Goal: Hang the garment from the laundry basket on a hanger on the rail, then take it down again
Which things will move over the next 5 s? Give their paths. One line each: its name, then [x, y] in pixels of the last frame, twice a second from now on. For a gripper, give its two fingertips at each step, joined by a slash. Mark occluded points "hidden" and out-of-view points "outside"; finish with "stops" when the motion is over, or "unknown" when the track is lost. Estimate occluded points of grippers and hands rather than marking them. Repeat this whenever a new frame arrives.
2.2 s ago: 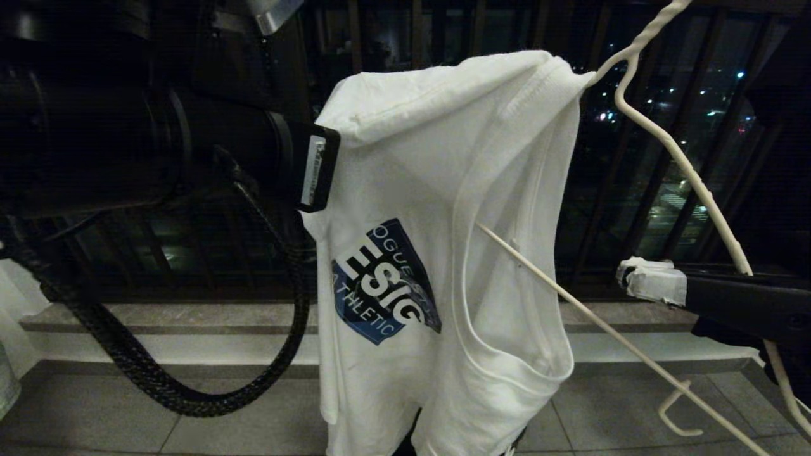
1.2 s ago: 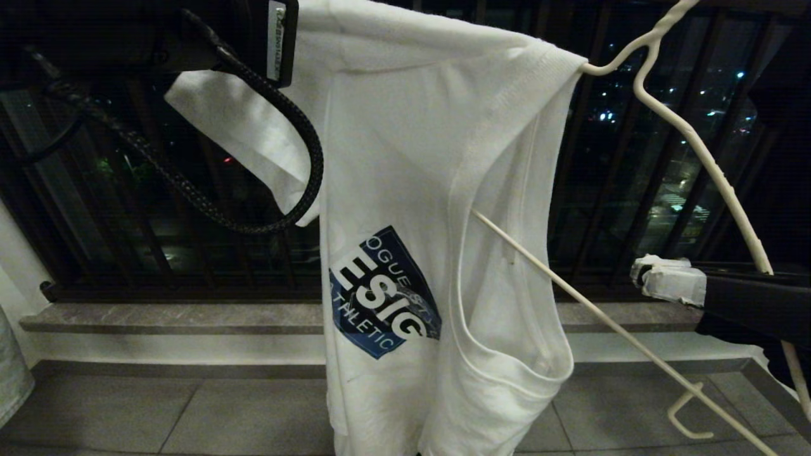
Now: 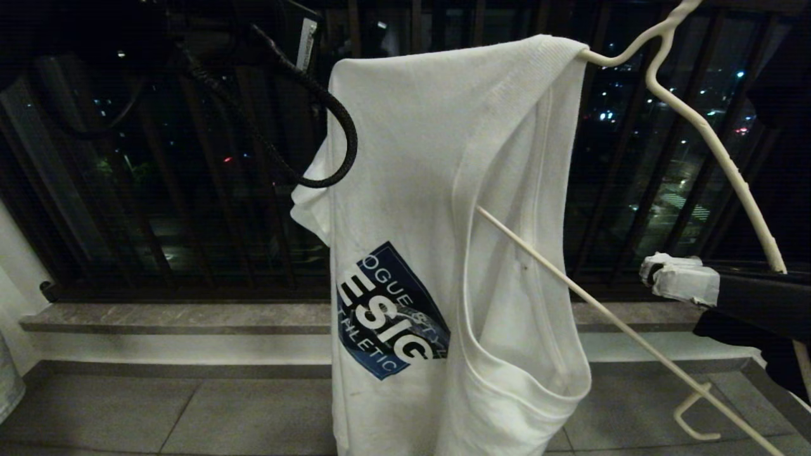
robot's left gripper: [292, 28]/[295, 29] [276, 110]/[280, 111] [300, 173]/[303, 174] [295, 199]/[329, 203] [316, 214]/[378, 219] [340, 225]/[408, 231] [354, 224]/[388, 228] [364, 232]/[366, 232] [362, 262]/[365, 263] [318, 211]/[338, 215] [324, 186]/[369, 193]
robot's right gripper: [653, 263]/[650, 260] [647, 263]/[644, 260] [646, 261]/[643, 258] [640, 258]/[638, 255] [638, 259]/[635, 256] [640, 256]/[637, 253] stops

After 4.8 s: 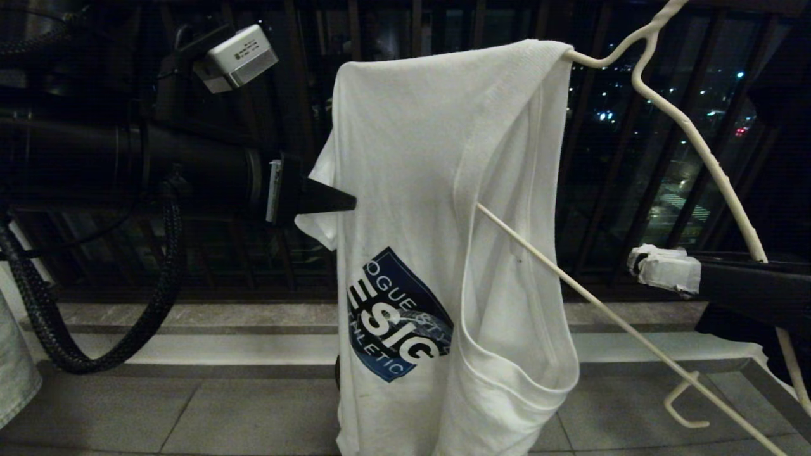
cream wire hanger: [620, 199] [621, 197] [621, 196] [620, 196] [624, 190] [629, 184] [627, 182] [619, 178] [607, 183] [609, 180] [621, 175]
robot's left gripper: [317, 192]/[357, 199] [331, 188]/[381, 196] [345, 192]/[384, 197] [369, 192]/[371, 192] [361, 230]/[363, 231] [385, 274]/[387, 275] [385, 241]/[387, 242] [421, 183]/[453, 192] [391, 126]/[480, 160] [399, 114]/[500, 159] [382, 60]/[489, 102]
robot's right gripper: [640, 253]/[637, 250] [641, 251]/[639, 248] [641, 250]/[639, 247] [641, 250]/[639, 247] [644, 243]/[641, 240] [647, 234]/[645, 232] [647, 234]/[645, 232] [630, 223]/[628, 222] [612, 224]/[610, 223] [620, 216]/[619, 215] [634, 211]/[632, 210]

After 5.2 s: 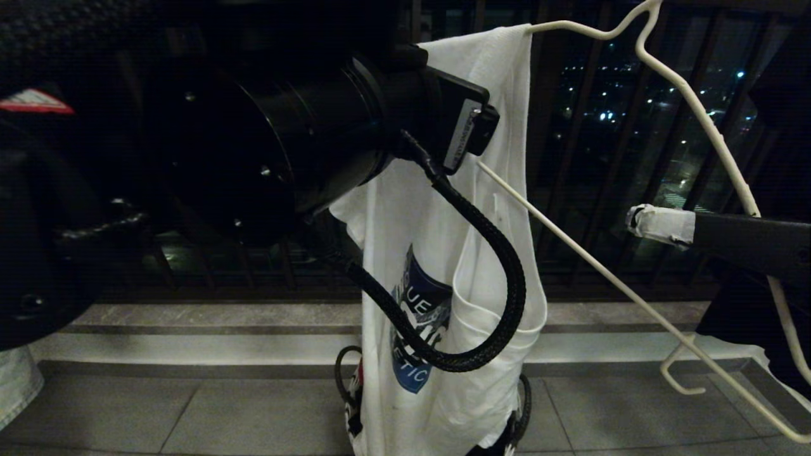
white printed T-shirt: [441, 246] [458, 246] [474, 247] [488, 247] hidden hidden hidden [484, 251] [424, 277] [390, 307] [387, 291]
cream wire hanger: [626, 174] [626, 174] [626, 175] [626, 177] [629, 179] [630, 179] [630, 179] [618, 185] [572, 224] [550, 269] [514, 235]
robot's left gripper: [388, 64]/[495, 105] [415, 80]/[469, 102] [509, 73]/[514, 74] [618, 99]/[624, 101] [658, 110]/[665, 112] [583, 107]/[675, 140] [454, 139]/[594, 193] [251, 91]/[302, 108] [152, 102]/[154, 103] [223, 148]/[229, 157] [272, 113]/[301, 173]
robot's right gripper: [638, 210]/[636, 209] [639, 210]/[637, 209] [638, 210]/[636, 209] [634, 216]/[633, 215] [635, 214]/[633, 213] [641, 214]/[639, 213] [650, 211]/[648, 210] [634, 220]/[631, 218] [622, 300]/[616, 295] [645, 359]/[637, 352] [588, 302]/[583, 297]

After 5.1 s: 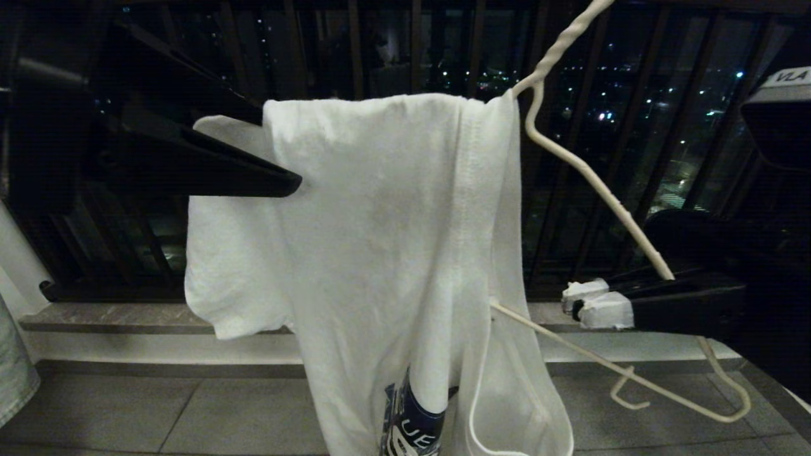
white printed T-shirt: [387, 289] [370, 300] [355, 311] [358, 313] [367, 314] [374, 314] [374, 314] [371, 315] [365, 316] [364, 316] [356, 314]
cream wire hanger: [509, 231] [486, 236] [465, 241] [469, 239] [470, 237] [472, 235] [473, 234] [476, 233] [481, 234] [482, 231] [478, 219]
robot's left gripper: [273, 109]/[303, 176] [294, 98]/[331, 188] [330, 129]/[361, 209] [359, 150]/[383, 211] [375, 179]/[399, 237] [381, 183]/[404, 242] [381, 184]/[404, 243] [384, 193]/[399, 231] [391, 207]/[394, 216] [390, 204]/[393, 212] [387, 197]/[389, 202]
robot's right gripper: [575, 300]/[570, 296] [520, 303]/[517, 299] [518, 304]/[516, 299] [521, 302]/[518, 298] [522, 296]/[520, 292] [524, 292]/[522, 288] [526, 288]/[523, 285] [528, 287]/[525, 283] [533, 282]/[530, 278] [538, 281]/[529, 267] [558, 274]/[529, 229]

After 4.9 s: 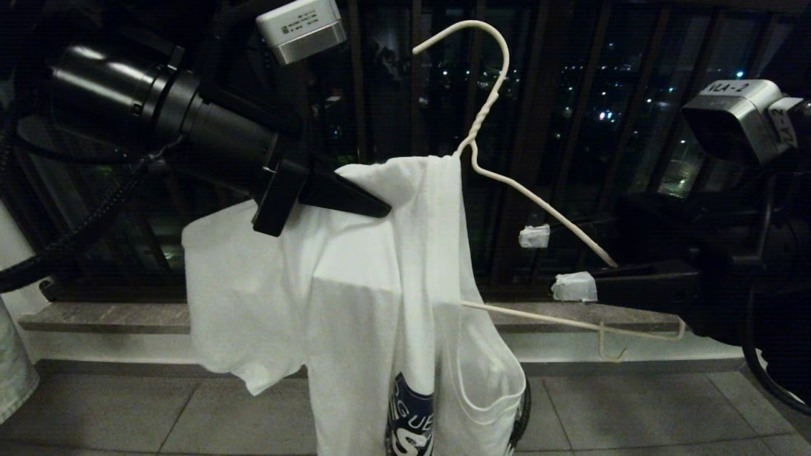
white printed T-shirt: [360, 314] [346, 311] [345, 303] [350, 292] [355, 286] [355, 277] [352, 270] [356, 262] [358, 257] [356, 254] [352, 248]
cream wire hanger: [482, 225] [467, 199] [464, 181] [467, 160] [473, 147] [478, 130] [478, 117] [479, 103] [481, 93] [481, 85] [479, 75]
robot's left gripper: [388, 198]/[390, 203] [384, 192]/[386, 196] [383, 181]/[385, 185] [390, 161]/[393, 164] [393, 156]/[396, 159] [395, 136]/[398, 139] [392, 129]/[395, 131] [394, 111]/[398, 114] [394, 114]/[398, 116] [393, 101]/[397, 103] [387, 92]/[391, 93]
robot's right gripper: [555, 280]/[526, 236] [584, 232]/[558, 193] [635, 150]/[617, 146] [735, 220]/[734, 221] [664, 287]/[664, 288] [564, 265]/[581, 285] [529, 263]/[570, 297] [516, 251]/[567, 294] [521, 243]/[574, 289] [494, 264]/[554, 304] [502, 273]/[563, 309]

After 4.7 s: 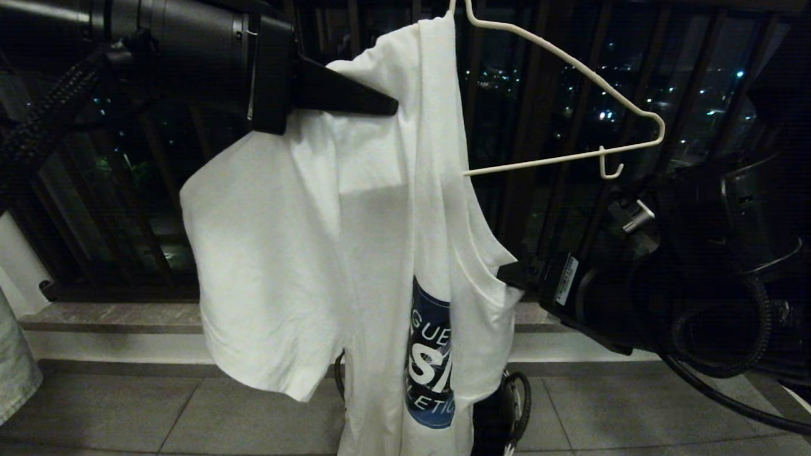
white printed T-shirt: [356, 252] [349, 246] [348, 247] [352, 246] [358, 247] [360, 248] [360, 250] [372, 258] [384, 262] [428, 263] [434, 261]
cream wire hanger: [480, 81] [479, 72] [476, 74] [470, 79] [464, 86] [458, 92] [452, 99] [451, 113] [452, 124] [467, 129] [453, 126]
robot's left gripper: [392, 98]/[396, 100] [382, 93]/[386, 94] [380, 92]/[384, 93] [378, 94]/[382, 95] [378, 97]/[381, 98] [377, 103]/[381, 103] [376, 111]/[380, 112] [379, 123]/[382, 124] [382, 141]/[386, 142] [401, 155]/[405, 157] [396, 182]/[400, 185]
robot's right gripper: [492, 275]/[553, 312] [513, 253]/[572, 289] [541, 226]/[596, 263] [556, 218]/[603, 254] [580, 226]/[586, 230] [583, 211]/[584, 212] [586, 194]/[586, 194] [607, 170]/[608, 170] [621, 135]/[622, 136] [632, 63]/[634, 64] [589, 79]/[590, 79]

